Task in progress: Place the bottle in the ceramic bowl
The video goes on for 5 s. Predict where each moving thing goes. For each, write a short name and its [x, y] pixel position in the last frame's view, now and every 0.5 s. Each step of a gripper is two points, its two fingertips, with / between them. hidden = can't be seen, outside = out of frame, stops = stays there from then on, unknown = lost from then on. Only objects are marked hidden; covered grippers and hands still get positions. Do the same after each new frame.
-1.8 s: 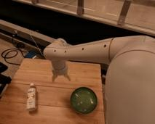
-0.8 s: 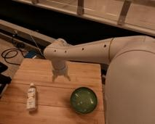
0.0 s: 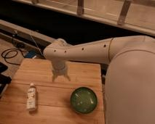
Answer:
small white bottle: [32, 98] [32, 98] [32, 98] [32, 98] [32, 98] [32, 98] [32, 98] [32, 98] [34, 96] [34, 94] [40, 88]
robot's right gripper: [55, 81]/[70, 80] [55, 81]/[70, 80] [45, 81]/[60, 77] [33, 85]/[48, 80] [34, 85]/[48, 80] [26, 90]/[41, 85] [24, 93]/[38, 87] [26, 96]/[40, 90] [29, 96]/[37, 92] [33, 93]/[34, 92] [37, 83]/[39, 82]

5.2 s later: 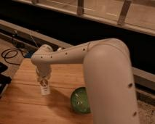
small white bottle: [44, 84] [49, 84] [56, 84] [61, 85] [62, 86] [61, 85] [68, 81] [80, 85] [85, 93] [84, 97] [85, 97]
robot's right gripper: [43, 79]/[44, 79] [49, 79]/[50, 78] [50, 77]/[51, 77] [62, 79]/[64, 79] [62, 79]/[63, 79] [62, 79]/[63, 79] [68, 75]/[69, 75] [82, 79]/[83, 79] [87, 87]/[88, 87] [83, 90]/[89, 91] [78, 89]/[93, 91]

